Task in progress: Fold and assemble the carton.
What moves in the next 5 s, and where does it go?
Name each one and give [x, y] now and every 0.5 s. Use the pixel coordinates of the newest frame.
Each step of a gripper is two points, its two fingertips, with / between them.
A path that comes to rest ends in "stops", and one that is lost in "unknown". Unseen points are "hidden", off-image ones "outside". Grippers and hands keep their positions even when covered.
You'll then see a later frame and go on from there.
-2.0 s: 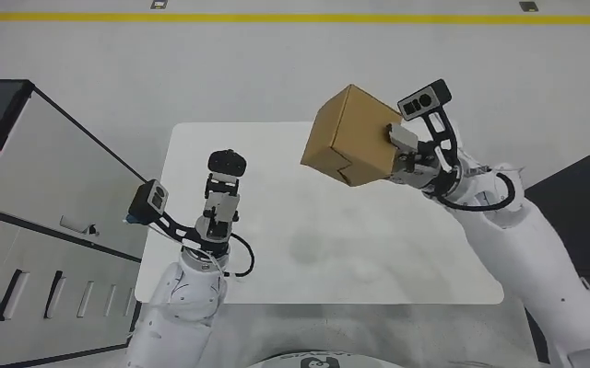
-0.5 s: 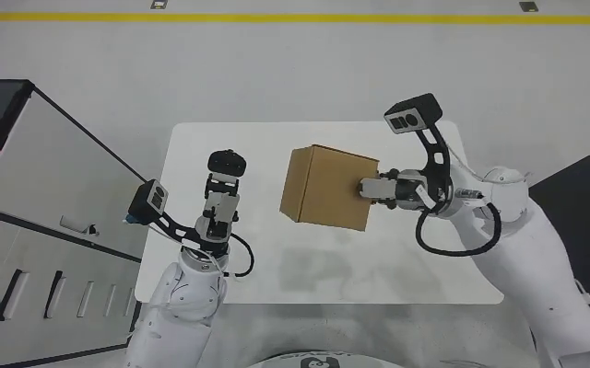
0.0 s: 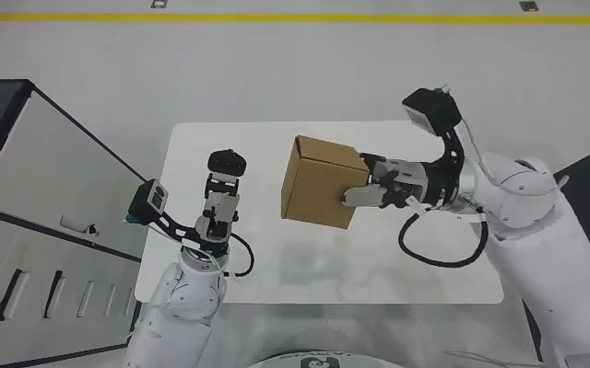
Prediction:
brown cardboard box: [325, 182] [331, 165] [343, 155] [352, 144] [355, 135] [352, 147] [353, 159] [355, 167] [360, 171] [367, 165] [374, 153]
right gripper: [342, 198]/[348, 164] [343, 199]/[354, 133] [344, 193]/[363, 119] [348, 178]/[369, 116] [355, 163]/[370, 120] [355, 164]/[362, 143] [357, 165]/[362, 166] [360, 163]/[363, 183] [370, 156]/[368, 204] [380, 156]/[381, 198] [386, 163]/[399, 167]

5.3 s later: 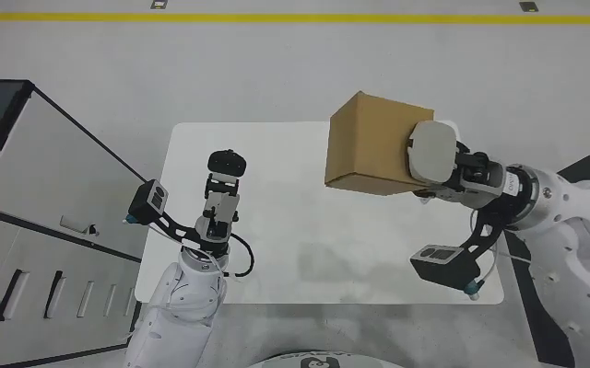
brown cardboard box: [379, 145] [392, 135] [398, 123] [397, 119] [385, 170] [398, 171] [394, 137] [375, 125] [363, 131] [354, 156] [353, 167]
right gripper: [390, 167]/[410, 149] [398, 166]/[425, 113] [404, 157]/[418, 86] [402, 154]/[412, 80] [392, 189]/[400, 124] [401, 188]/[411, 119] [399, 171]/[421, 102] [369, 167]/[410, 98] [353, 161]/[389, 113] [345, 181]/[375, 144] [344, 188]/[372, 156]

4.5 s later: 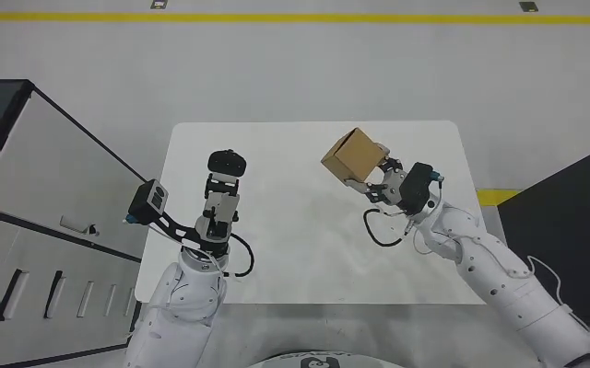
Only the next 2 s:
brown cardboard box: [354, 156] [353, 167] [340, 189] [336, 196] [337, 197]
right gripper: [345, 181]/[375, 144] [344, 188]/[372, 156] [334, 205]/[358, 178] [330, 213]/[352, 186] [329, 214]/[354, 184]

